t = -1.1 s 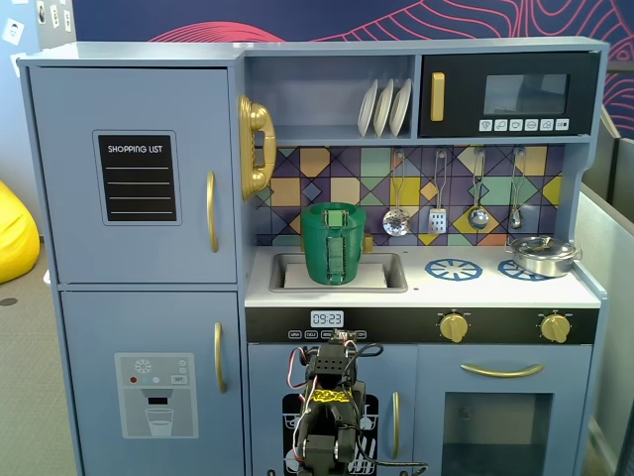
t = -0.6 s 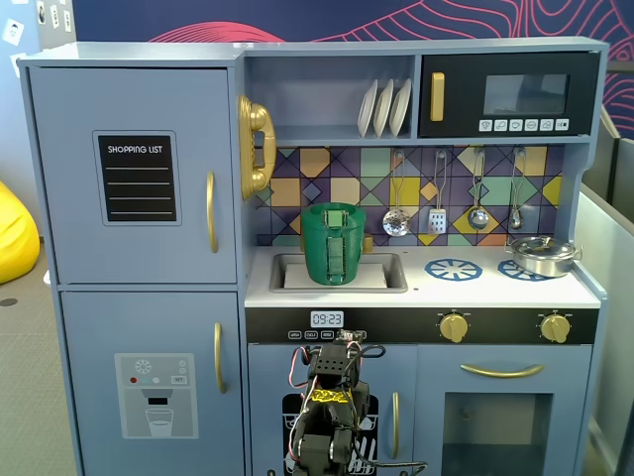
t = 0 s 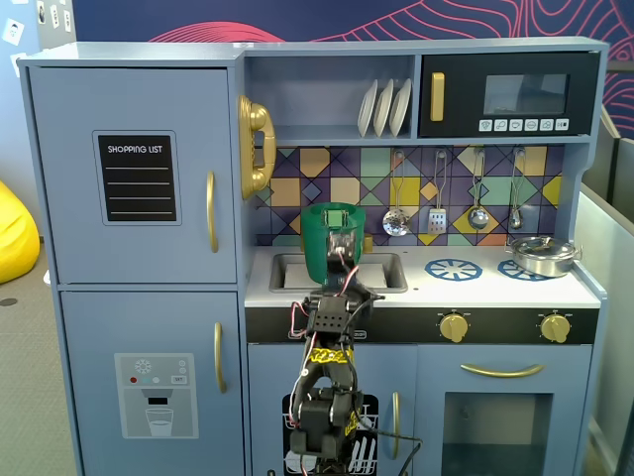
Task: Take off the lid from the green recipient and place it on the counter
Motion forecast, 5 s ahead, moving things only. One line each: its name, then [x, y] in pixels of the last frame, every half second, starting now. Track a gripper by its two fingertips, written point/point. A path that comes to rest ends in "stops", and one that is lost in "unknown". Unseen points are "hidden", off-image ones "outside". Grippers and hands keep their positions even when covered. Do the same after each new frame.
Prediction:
green lid: [333, 214] [333, 214] [333, 214] [333, 214] [332, 214] [331, 212] [329, 210] [362, 203] [439, 218] [448, 261] [453, 277]
robot gripper: [336, 271]/[346, 271] [330, 254]/[344, 254] [318, 235]/[348, 237] [316, 221]/[349, 223] [313, 216]/[345, 217] [317, 215]/[342, 215] [320, 213]/[339, 212] [348, 207]/[367, 207] [419, 223]/[437, 225] [429, 264]/[446, 267] [434, 278]/[452, 281]

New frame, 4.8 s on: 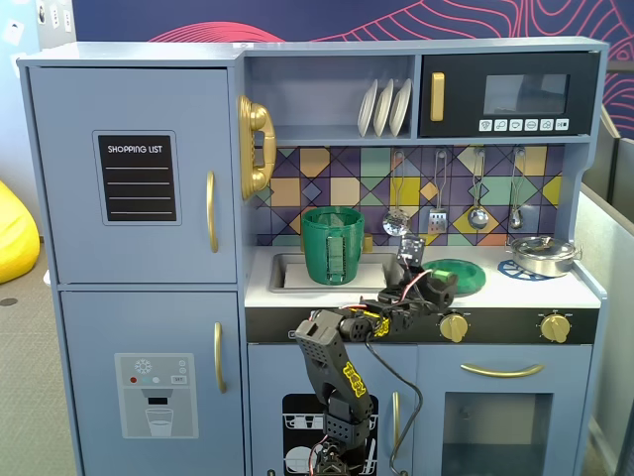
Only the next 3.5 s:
robot gripper: [434, 278]/[451, 281] [434, 278]/[453, 282] [425, 274]/[450, 279] [407, 301]/[430, 306] [386, 337]/[404, 342] [368, 350]/[382, 354] [349, 353]/[361, 354] [330, 355]/[339, 355]

